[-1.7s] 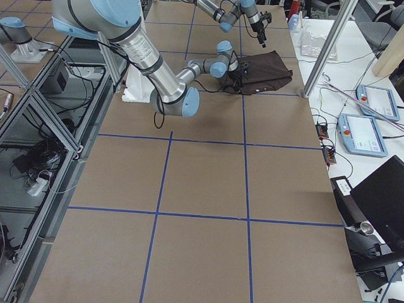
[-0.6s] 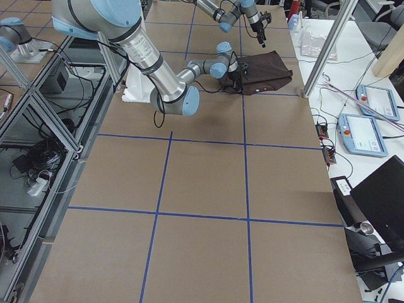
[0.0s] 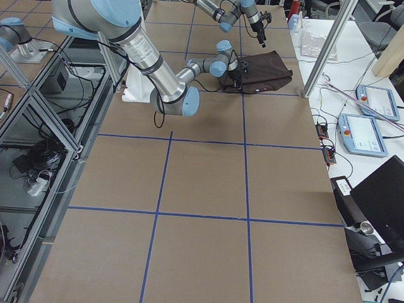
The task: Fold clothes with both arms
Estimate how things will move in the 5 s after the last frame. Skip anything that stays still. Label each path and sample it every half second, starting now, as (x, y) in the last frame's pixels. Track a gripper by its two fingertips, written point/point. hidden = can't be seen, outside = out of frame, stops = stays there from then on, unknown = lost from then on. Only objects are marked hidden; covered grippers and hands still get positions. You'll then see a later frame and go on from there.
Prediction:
dark brown T-shirt: (258, 73) (242, 84) (231, 91) (227, 93) stops
robot's right gripper: (241, 91)/(241, 91) (224, 94)/(224, 94) (204, 102)/(204, 102) (202, 103)/(201, 106) (194, 90)/(196, 100) (192, 90)/(195, 98) (188, 91)/(192, 98) (188, 93)/(192, 98) (190, 94)/(192, 96) stops

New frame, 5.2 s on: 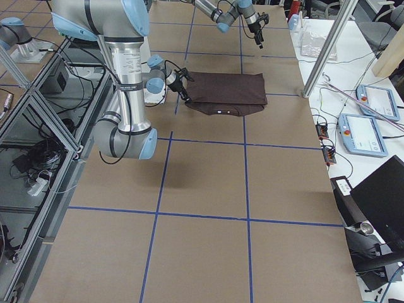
robot's left gripper: (262, 43)/(261, 49) (262, 43)/(261, 49) (262, 43)/(261, 49) (247, 46)/(246, 51) (217, 54)/(217, 56) (197, 67)/(199, 68) (189, 73)/(191, 75) (187, 75)/(189, 76) stops
robot's right gripper: (191, 101)/(191, 101) (187, 107)/(187, 107) (190, 95)/(191, 102) (196, 82)/(195, 95) (201, 79)/(198, 93) (203, 79)/(200, 93) stops

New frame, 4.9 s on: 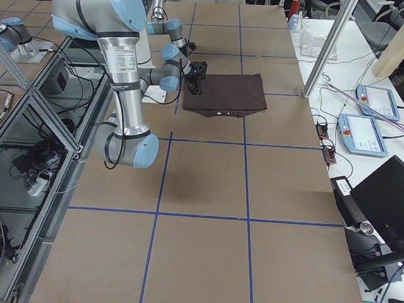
dark brown T-shirt: (225, 95) (225, 95) (225, 95) (225, 95) (225, 95) (225, 95) (226, 95) (226, 94) (226, 92) (214, 89) (212, 89)
robot's left gripper: (186, 76)/(188, 77) (187, 77)/(187, 77) (187, 76)/(187, 76) (187, 76)/(187, 76) (187, 76)/(187, 76) (187, 76)/(187, 76) (187, 76)/(187, 76) (187, 76)/(187, 76) (184, 71)/(184, 71) (177, 52)/(177, 52) (186, 50)/(186, 50)
robot's right gripper: (205, 80)/(201, 94) (205, 81)/(201, 94) (204, 88)/(199, 99) (196, 95)/(191, 104) (192, 101)/(187, 108) (192, 103)/(188, 110) (192, 104)/(189, 110) (191, 105)/(191, 105) (192, 96)/(191, 97) (183, 83)/(183, 84) (190, 85)/(189, 85)

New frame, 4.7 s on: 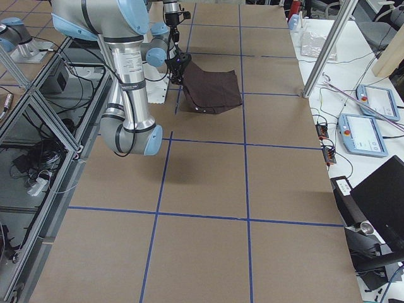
dark brown T-shirt: (210, 88) (213, 89) (216, 90) (219, 90) stops
robot's left gripper: (177, 51)/(177, 51) (192, 50)/(192, 50) (210, 54)/(210, 54) (223, 61)/(223, 61) (226, 66)/(226, 66) (227, 67)/(228, 68) (229, 60)/(230, 65) stops
robot's right gripper: (183, 83)/(182, 84) (196, 84)/(196, 85) (212, 87)/(212, 87) (222, 90)/(222, 90) (228, 95)/(228, 96) (230, 94)/(228, 98) (225, 83)/(222, 93) (215, 84)/(215, 94) (222, 89)/(222, 97) (241, 92)/(240, 100) (259, 85)/(258, 95)

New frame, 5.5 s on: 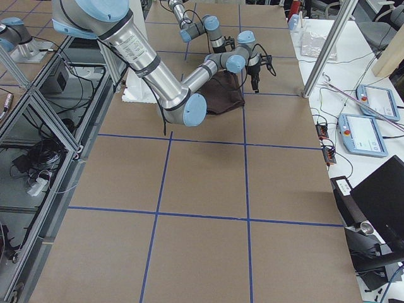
robot's left gripper: (225, 67)/(226, 74) (226, 70)/(227, 78) (237, 65)/(238, 74) (244, 62)/(244, 70) (239, 57)/(238, 63) (234, 63)/(234, 71) (234, 66)/(234, 74) (241, 59)/(240, 67) (244, 44)/(242, 52) (238, 11)/(234, 19) outside
robot's right gripper: (257, 82)/(257, 93) (256, 83)/(256, 94) (257, 83)/(256, 94) (256, 83)/(256, 93) (254, 86)/(254, 98) (251, 86)/(253, 98) (251, 87)/(252, 99) (251, 88)/(252, 100) (252, 94)/(254, 107) (252, 133)/(258, 148) (222, 181)/(226, 201)

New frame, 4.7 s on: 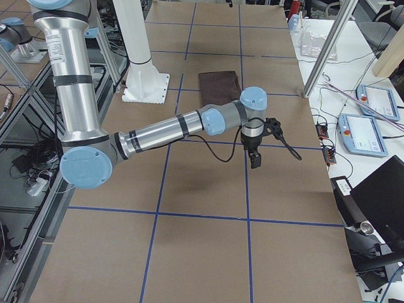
robot's left gripper: (236, 1)/(231, 8) outside outside outside outside outside stops
robot's right gripper: (246, 150)/(253, 167) (210, 191)/(212, 212) (194, 196)/(191, 219) (195, 189)/(193, 211) (195, 186)/(193, 208) stops

